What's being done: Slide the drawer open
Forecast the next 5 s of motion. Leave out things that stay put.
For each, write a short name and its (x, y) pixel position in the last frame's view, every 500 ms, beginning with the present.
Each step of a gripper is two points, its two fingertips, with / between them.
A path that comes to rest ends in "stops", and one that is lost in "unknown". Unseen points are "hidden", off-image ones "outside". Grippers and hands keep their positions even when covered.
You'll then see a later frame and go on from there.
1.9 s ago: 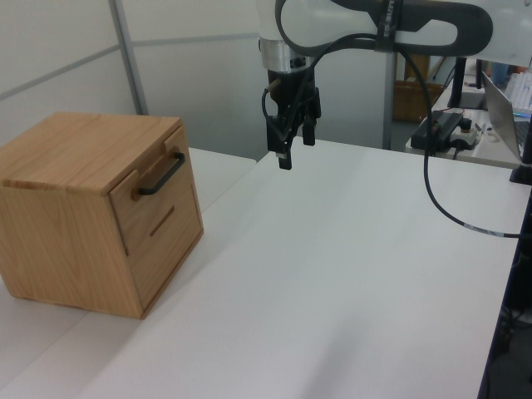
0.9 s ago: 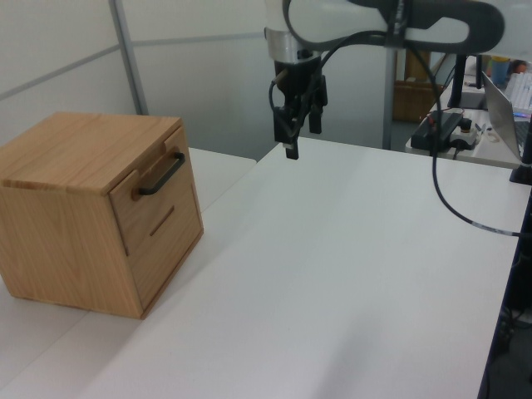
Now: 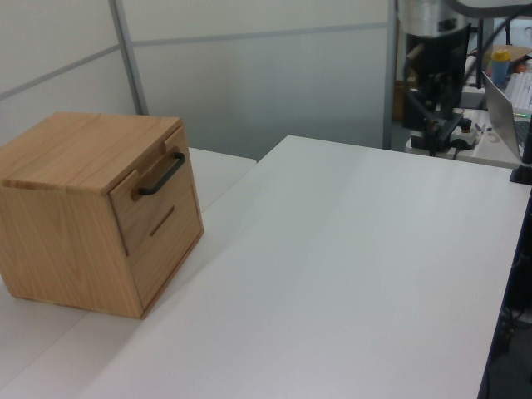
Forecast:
gripper: (446, 120)/(421, 147) (488, 139)/(448, 163) (438, 158)/(384, 161) (362, 179)/(314, 164) (287, 182)/(248, 158) (235, 175)/(201, 148) (202, 185)/(171, 157) (190, 197)/(160, 171) (176, 188)/(162, 177) (170, 182)/(165, 177) (185, 183)/(179, 179)

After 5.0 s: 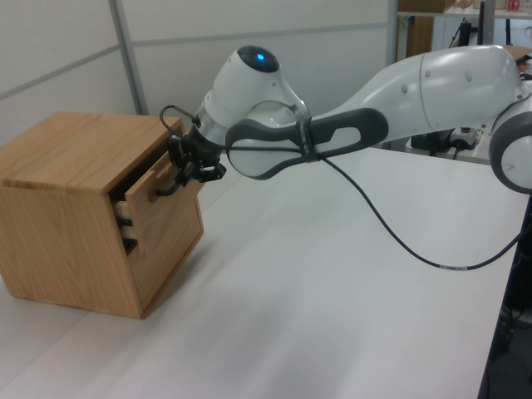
wooden drawer with black handle: (162, 192) (177, 195) (185, 196) (191, 196) stops
gripper: (185, 183)/(179, 179) (225, 190)/(218, 188) (243, 188)/(237, 186) (260, 173)/(253, 172) (280, 172)/(273, 171) (300, 158)/(282, 160) (324, 140)/(290, 154) (336, 134)/(313, 157) (333, 135)/(315, 159) (329, 144)/(310, 165) (330, 143)/(311, 165)

